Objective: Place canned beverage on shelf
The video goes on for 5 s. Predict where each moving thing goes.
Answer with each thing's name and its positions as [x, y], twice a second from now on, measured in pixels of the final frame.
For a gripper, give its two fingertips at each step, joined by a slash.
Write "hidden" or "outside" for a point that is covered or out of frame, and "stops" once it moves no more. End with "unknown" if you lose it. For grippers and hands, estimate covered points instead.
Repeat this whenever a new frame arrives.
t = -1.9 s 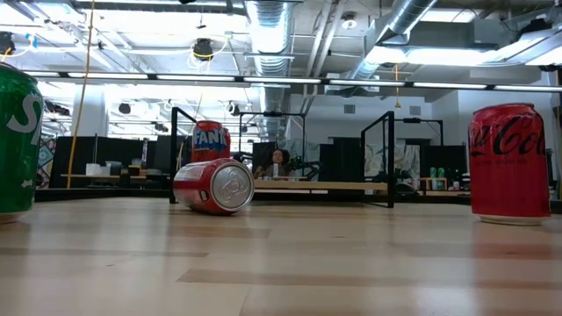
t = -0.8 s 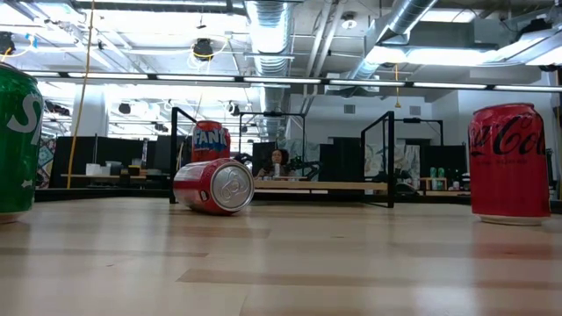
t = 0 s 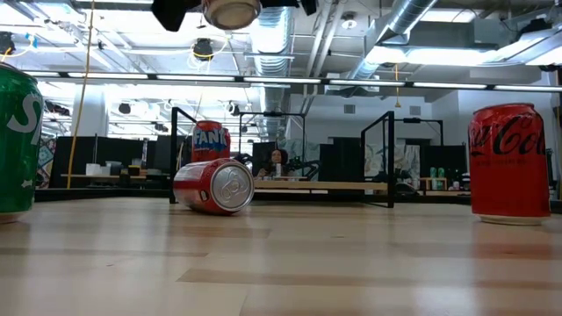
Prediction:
orange Fanta can: [224, 0] [232, 0] [223, 20] [224, 32] [217, 40] [210, 41] [210, 40] [210, 40] [208, 31] stops
robot's left gripper: outside [203, 9]/outside [201, 15]/outside [212, 43]/[188, 3] [219, 22]/outside [212, 32]/outside [214, 52]/[183, 6] [222, 58]/[190, 11] [223, 49]/[197, 11] [218, 44]/outside [218, 34]/outside
robot's right gripper: outside outside/[244, 18] [226, 30]/[238, 46] [223, 39]/[236, 55] [220, 48]/[233, 63] [212, 52]/[225, 68] [212, 51]/[225, 68] [212, 51]/[224, 68] [214, 52]/[227, 69] [216, 55]/[229, 72] [217, 57]/[229, 73]

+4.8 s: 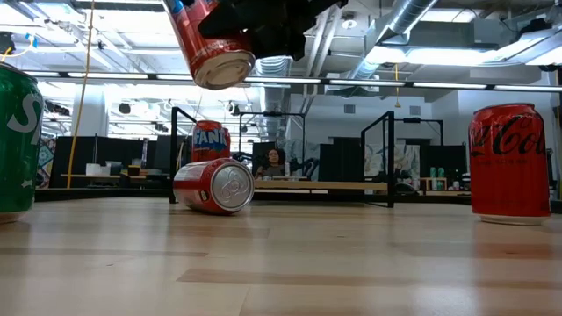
orange Fanta can: [207, 26] [210, 35] [212, 44] [215, 51] [212, 47] [213, 45] [215, 42] [212, 45] [204, 53] [196, 58] [196, 75]
robot's left gripper: [219, 37]/outside [215, 31]/outside [216, 28]/outside [218, 42]/[189, 2] [216, 43]/[190, 12] [216, 46]/[192, 19] [214, 39]/[191, 13] [213, 39]/[191, 15] [210, 45]/[187, 25] [200, 46]/[184, 34] [200, 66]/[185, 59]
robot's right gripper: [216, 55]/[229, 72] [217, 59]/[230, 75] [220, 64]/[232, 79] [218, 63]/[230, 78] [214, 58]/[227, 73] [219, 62]/[233, 80] [225, 68]/[239, 84] [221, 67]/[235, 83] [237, 82]/[253, 106] [270, 108]/[279, 125] [278, 127]/[285, 139]

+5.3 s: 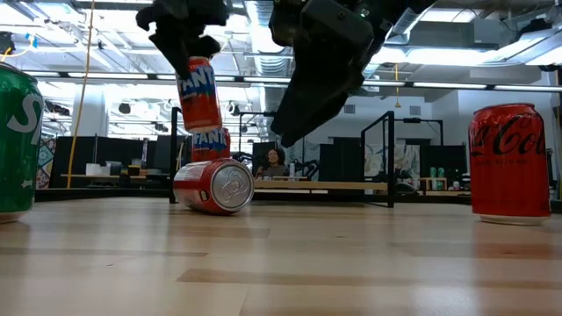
orange Fanta can: [198, 95] [201, 124] [204, 135] [205, 143] [203, 150] [202, 152] [202, 154] stops
robot's left gripper: [205, 85]/[189, 79] [207, 114]/[192, 108] [210, 122]/[196, 116] [211, 128]/[198, 122] [208, 132]/[195, 127] [209, 132]/[197, 127] [208, 136]/[195, 131] [205, 137]/[193, 132] [203, 137]/[192, 133] [202, 133]/[191, 129] [205, 108]/[195, 104]

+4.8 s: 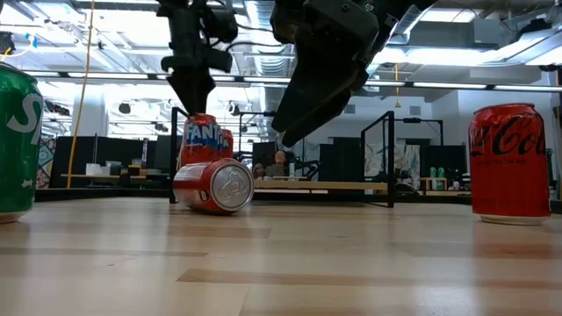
robot's left gripper: [202, 118]/[193, 114] [207, 82]/[197, 77] outside outside outside outside outside outside outside outside outside
robot's right gripper: [276, 129]/[285, 143] [274, 127]/[283, 142] [227, 84]/[249, 111] [230, 92]/[265, 110] [190, 44]/[229, 96] outside/[139, 72] outside/[129, 43] outside/[135, 45] outside/[133, 36] [93, 4]/[162, 62] [126, 39]/[187, 79]

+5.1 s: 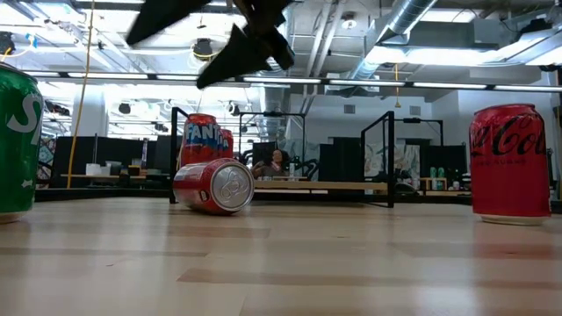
robot's right gripper: [138, 48]/[197, 85] [195, 17]/[233, 41] [240, 79]/[273, 86] [245, 90]/[275, 92] [248, 90]/[272, 92] [313, 90]/[330, 88] [281, 77]/[305, 82] [356, 69]/[369, 73] [475, 30]/[474, 48] outside outside

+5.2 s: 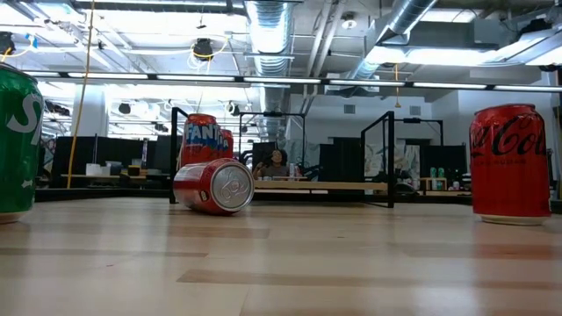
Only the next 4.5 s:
robot's right gripper: outside outside outside/[552, 72] [475, 39]/[457, 48] [472, 62]/[471, 68] [491, 86]/[478, 92] [485, 97]/[471, 100] [492, 108]/[476, 111] [472, 79]/[459, 91] [494, 113]/[476, 121]

